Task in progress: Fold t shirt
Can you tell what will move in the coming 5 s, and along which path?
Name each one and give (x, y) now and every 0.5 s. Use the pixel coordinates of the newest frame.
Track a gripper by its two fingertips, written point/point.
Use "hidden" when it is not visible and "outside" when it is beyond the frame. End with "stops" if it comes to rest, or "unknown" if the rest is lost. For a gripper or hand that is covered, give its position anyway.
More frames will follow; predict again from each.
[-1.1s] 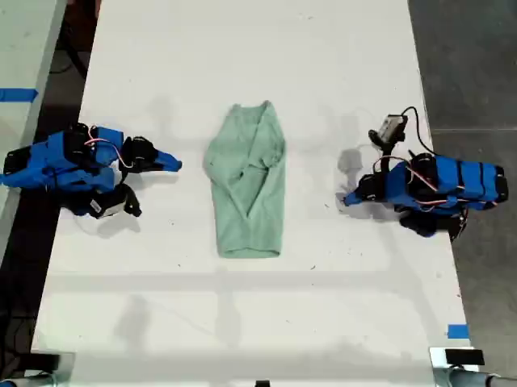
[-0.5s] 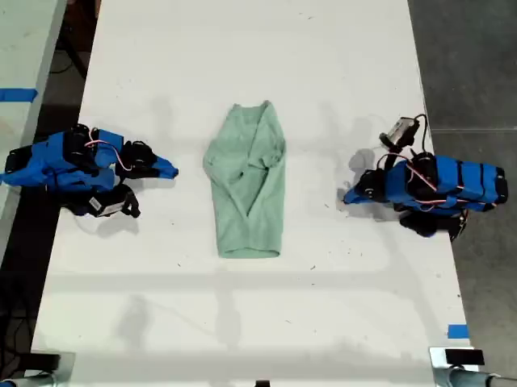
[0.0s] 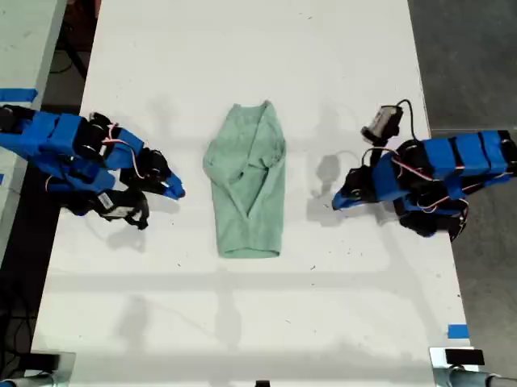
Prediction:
green t-shirt: (247, 181) (247, 181) (247, 181) (246, 186) (242, 210) (241, 202) (244, 190) (248, 178) (252, 166) stops
robot's left gripper: (181, 196)/(181, 196) (218, 243)/(230, 243) (229, 251)/(230, 251) (228, 251)/(230, 251) (215, 278)/(216, 278) (209, 253)/(210, 253) (234, 179)/(235, 179) (239, 136)/(246, 133) (217, 99)/(222, 97) (154, 118)/(154, 118) (168, 204)/(168, 204)
robot's right gripper: (334, 202)/(334, 202) (291, 234)/(316, 236) (289, 241)/(315, 242) (279, 241)/(291, 241) (263, 277)/(264, 277) (255, 252)/(256, 252) (264, 185)/(266, 186) (283, 148)/(295, 154) (317, 129)/(342, 140) (352, 168)/(352, 169) (350, 215)/(351, 215)

